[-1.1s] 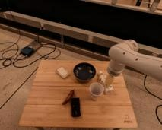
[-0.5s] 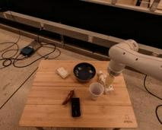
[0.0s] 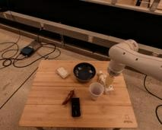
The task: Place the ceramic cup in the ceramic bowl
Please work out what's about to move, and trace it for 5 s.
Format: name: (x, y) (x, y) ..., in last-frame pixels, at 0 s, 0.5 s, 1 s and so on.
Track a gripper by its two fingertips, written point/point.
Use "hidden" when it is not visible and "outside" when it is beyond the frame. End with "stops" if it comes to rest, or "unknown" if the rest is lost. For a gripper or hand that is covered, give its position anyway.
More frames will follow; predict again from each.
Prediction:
translucent white cup: (96, 91) (96, 91) (96, 91) (96, 91) (96, 91) (96, 91) (96, 91) (96, 91) (96, 89) (96, 87) (93, 80)
robot's right gripper: (113, 74)/(107, 89) (113, 74)/(107, 89) (113, 74)/(107, 89) (113, 74)/(107, 89) (113, 74)/(107, 89) (104, 78)/(98, 94) (101, 80)/(95, 95) (100, 77)/(95, 92) (99, 82)/(96, 89) (98, 84)/(98, 85) (95, 78)/(95, 79)

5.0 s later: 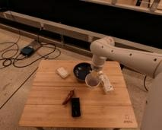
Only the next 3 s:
translucent white cup: (93, 80) (88, 75) (84, 69) (83, 70) stops
robot's right gripper: (95, 78)/(95, 79) (89, 69)/(88, 69) (85, 65)/(85, 65) (87, 66)/(84, 71) (88, 64)/(84, 73) (88, 63)/(84, 72) (92, 57)/(89, 67)

